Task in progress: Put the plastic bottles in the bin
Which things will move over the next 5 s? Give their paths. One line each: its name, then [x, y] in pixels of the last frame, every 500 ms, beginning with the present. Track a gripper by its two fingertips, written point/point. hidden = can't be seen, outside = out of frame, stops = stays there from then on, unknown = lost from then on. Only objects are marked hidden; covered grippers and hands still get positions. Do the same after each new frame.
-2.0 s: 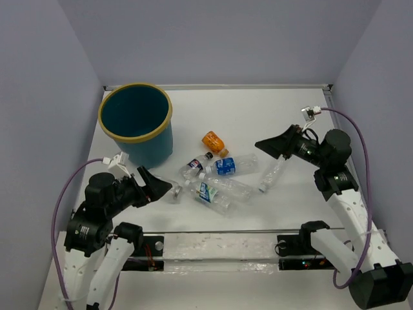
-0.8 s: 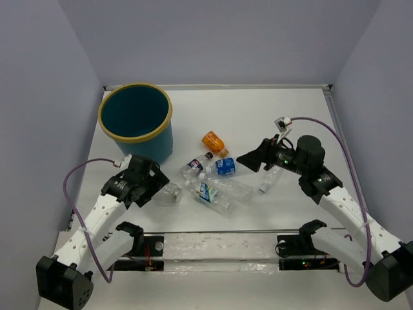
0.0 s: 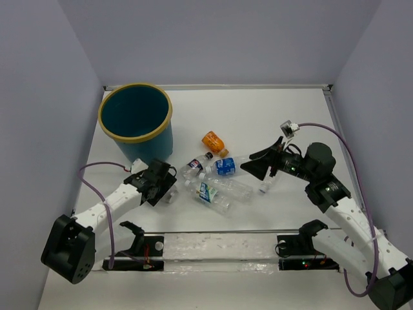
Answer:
clear jar with silver lid: [162, 191] [162, 189] [181, 138] [150, 92] [107, 81] [145, 124] hidden [146, 133] [146, 133] hidden hidden
small orange bottle: [215, 143] [215, 143] [215, 143] [215, 144] [214, 144] [216, 143] [216, 129] [197, 85] [145, 86] [150, 128] hidden
robot's left gripper: [159, 196]/[172, 182] [159, 192]/[172, 180] [200, 156]/[219, 152] [149, 95]/[168, 86] [103, 93]/[120, 80] [113, 102]/[134, 90] [136, 122]/[156, 120] [155, 156]/[172, 159] [159, 168]/[175, 167] [167, 171]/[183, 170] [184, 164]/[205, 166]
robot's right gripper: [240, 165]/[248, 157] [239, 164]/[247, 157] [228, 155]/[241, 151] [213, 140]/[227, 132] [204, 148]/[217, 137] [205, 144]/[218, 133] [208, 137]/[218, 129] [186, 66]/[199, 58] [133, 80]/[144, 74] [150, 97]/[166, 88] [242, 146]/[258, 148]

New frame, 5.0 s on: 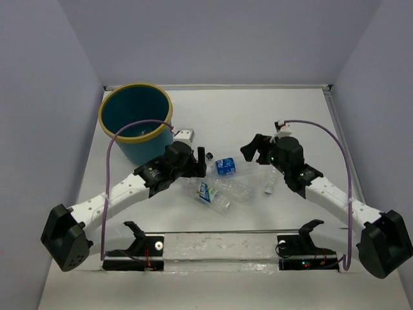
small bottle with black cap: [196, 166] hidden hidden hidden hidden [181, 107] [139, 87] [150, 129] [143, 132] hidden hidden
slim clear bottle: [272, 172] [272, 172] [273, 172] [274, 170] [281, 158] [282, 145] [263, 140] [192, 109] [138, 91] [145, 118] [157, 124]
robot's left gripper: [184, 164]/[205, 166] [183, 161]/[203, 166] [185, 163]/[203, 168] [188, 160]/[202, 164] [187, 150]/[202, 152] [162, 88]/[179, 87] [128, 90]/[146, 84] [117, 111]/[140, 104] [106, 129]/[128, 122] [122, 126]/[143, 124] [207, 138]/[225, 146]
robot's right gripper: [242, 146]/[258, 148] [267, 147]/[285, 154] [270, 155]/[288, 164] [268, 161]/[282, 169] [278, 148]/[289, 155] [280, 140]/[290, 146] [256, 135]/[267, 138] [181, 98]/[195, 94] [124, 84]/[137, 77] [140, 105]/[157, 96] [242, 146]/[249, 146]

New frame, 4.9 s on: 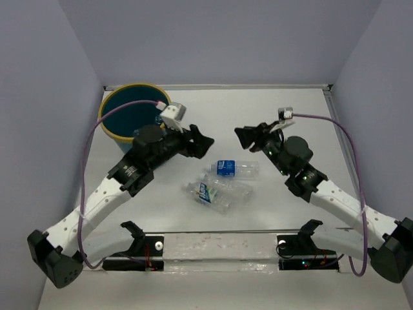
bottle with blue label: [234, 168] [234, 169] [234, 169] hidden hidden [176, 98] [135, 101] [123, 100] [131, 118] [122, 126] [121, 128]
bottle with green and blue label: [210, 196] [210, 196] [210, 196] [210, 196] [210, 196] [210, 196] [210, 196] [206, 199] [202, 194] [158, 140] [140, 100]
robot's left gripper: [193, 132]/[211, 138] [227, 158]/[243, 172] [237, 153]/[250, 170] [234, 155]/[244, 169] [224, 131]/[235, 141] [188, 87]/[207, 90] [117, 91]/[135, 84] [108, 92]/[125, 84] [110, 97]/[132, 87] [97, 92]/[121, 83] [78, 104]/[102, 92]
robot's right gripper: [235, 128]/[242, 127] [268, 165]/[276, 167] [274, 174]/[282, 177] [273, 176]/[281, 178] [244, 185]/[255, 182] [210, 196]/[223, 182] [203, 201]/[216, 185] [201, 209]/[213, 192] [198, 205]/[207, 193] [154, 150]/[167, 137] [126, 92]/[142, 81]

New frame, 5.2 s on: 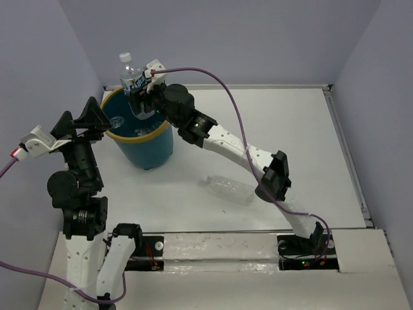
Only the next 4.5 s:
bottle with green and blue label: [137, 87] [141, 119] [148, 114] stops
large clear bottle with white cap: [229, 189] [229, 189] [229, 188] [224, 178] [199, 136] [150, 83] [138, 103] [140, 115] stops
robot's left gripper: [68, 109]/[92, 95] [71, 107]/[94, 94] [81, 102]/[104, 91] [108, 113]/[132, 113] [116, 134]/[139, 134] [111, 137]/[133, 133] [109, 138]/[132, 134] [98, 141]/[121, 134] [109, 138]/[132, 135] [144, 146]/[161, 153]
robot's right gripper: [124, 95]/[140, 83] [171, 132]/[188, 112] [218, 187]/[232, 170] [217, 187]/[225, 176] [192, 135]/[203, 123] [131, 84]/[142, 72] [127, 102]/[136, 95] [129, 97]/[144, 88] [196, 109]/[196, 109] [256, 164]/[271, 156]

